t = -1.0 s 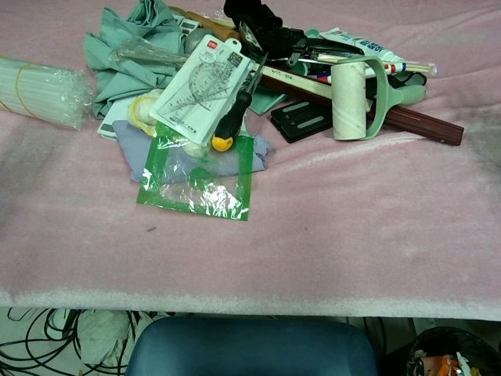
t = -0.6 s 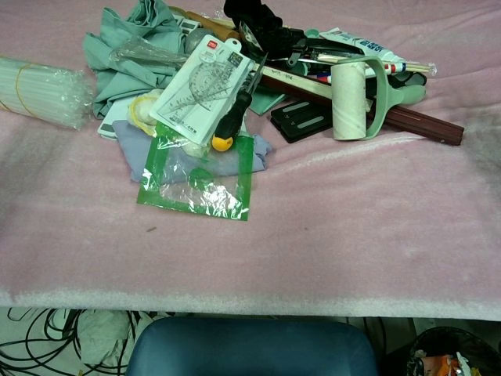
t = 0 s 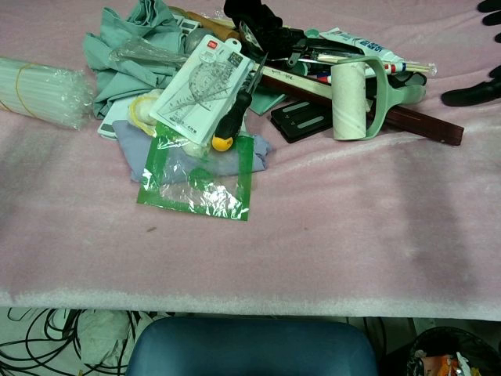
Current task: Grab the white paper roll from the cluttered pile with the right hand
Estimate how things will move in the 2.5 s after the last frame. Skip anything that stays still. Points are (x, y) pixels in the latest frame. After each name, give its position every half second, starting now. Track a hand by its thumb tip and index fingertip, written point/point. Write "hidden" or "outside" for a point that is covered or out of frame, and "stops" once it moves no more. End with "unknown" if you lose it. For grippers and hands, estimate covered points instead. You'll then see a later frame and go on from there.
white lint roller with green handle: (368, 98) (368, 98) (349, 96) (354, 65) (418, 23) (487, 23)
dark red folding fan: (360, 104) (360, 104) (354, 99) (346, 104) (347, 115) (344, 119)
right robot hand: (442, 99)/(478, 7) (362, 114)/(400, 43) (333, 119)/(363, 60) (336, 89)/(363, 39) (352, 50)/(384, 4) outside

